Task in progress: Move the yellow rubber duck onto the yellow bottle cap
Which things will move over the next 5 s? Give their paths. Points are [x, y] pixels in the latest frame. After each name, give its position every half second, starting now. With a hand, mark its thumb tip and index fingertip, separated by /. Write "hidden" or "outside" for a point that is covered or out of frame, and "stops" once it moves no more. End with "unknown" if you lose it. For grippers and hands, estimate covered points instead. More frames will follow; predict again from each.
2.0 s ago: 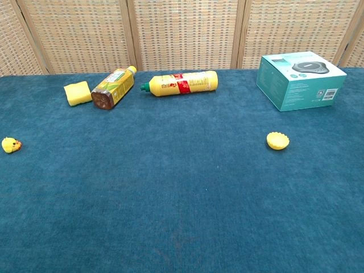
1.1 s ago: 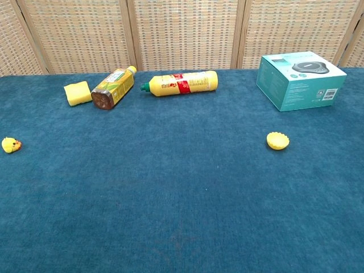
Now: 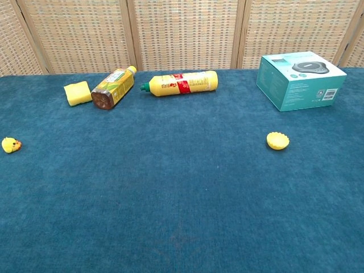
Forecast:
yellow rubber duck: [11, 145] [11, 145] [11, 145] [11, 145] [11, 145] [11, 145] [12, 147] [11, 147] [8, 151] [6, 151] [10, 142]
left robot hand: outside outside [0, 144]/[6, 127] [0, 148]/[8, 131] [1, 150]/[14, 134] [0, 154]/[11, 139] [2, 156]/[13, 142] [7, 154]/[18, 142] [2, 157]/[13, 145] [2, 157]/[11, 146] [7, 149]/[16, 137]

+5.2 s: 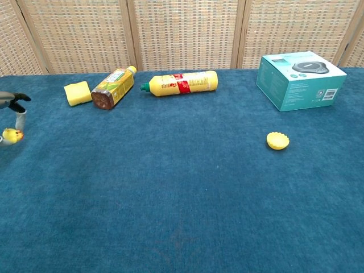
yellow rubber duck: [13, 136] [70, 112] [147, 115] [190, 125] [213, 141] [217, 142] stops
left robot hand: [11, 143]/[19, 131] [68, 118]/[76, 106] [145, 121]/[152, 110] [188, 133]/[195, 121] [210, 148]/[218, 136] [211, 138]/[237, 102] [141, 108]/[166, 57] [31, 94]/[55, 24] outside outside outside
right robot hand: outside outside outside outside outside outside outside outside outside [283, 106]/[262, 68] [229, 114]/[214, 83]

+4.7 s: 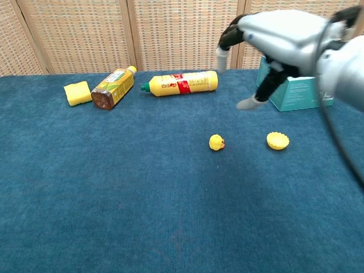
yellow rubber duck: [217, 142] [217, 142] [217, 142] [217, 142] [217, 142] [217, 142] [217, 143] [218, 144] [218, 138] [231, 127] [256, 125]
left robot hand: outside [1, 84]/[11, 0] [6, 85]/[14, 0] [5, 81]/[14, 0] [6, 80]/[14, 0] [6, 81]/[14, 0] [6, 81]/[14, 0] [7, 82]/[14, 0] [6, 82]/[14, 0] [6, 81]/[14, 0] [4, 77]/[13, 0]
right robot hand: [238, 106]/[222, 72] [223, 119]/[209, 90] [217, 138]/[205, 112] [221, 143]/[210, 121] [221, 148]/[211, 127] [217, 151]/[210, 132] [217, 153]/[212, 136] [218, 154]/[213, 137] [218, 147]/[213, 130] [232, 136]/[227, 119] [257, 134]/[253, 117]

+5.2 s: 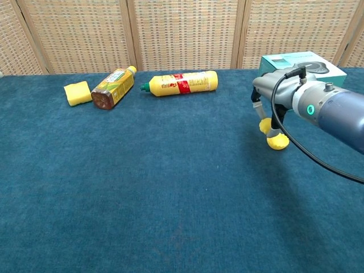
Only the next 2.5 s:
yellow rubber duck: [267, 126] [275, 133] [277, 135] stops
right robot hand: [268, 135]/[264, 119] [276, 141]/[272, 125] [279, 142]/[274, 125] [284, 134]/[273, 109] [296, 115]/[278, 77] outside

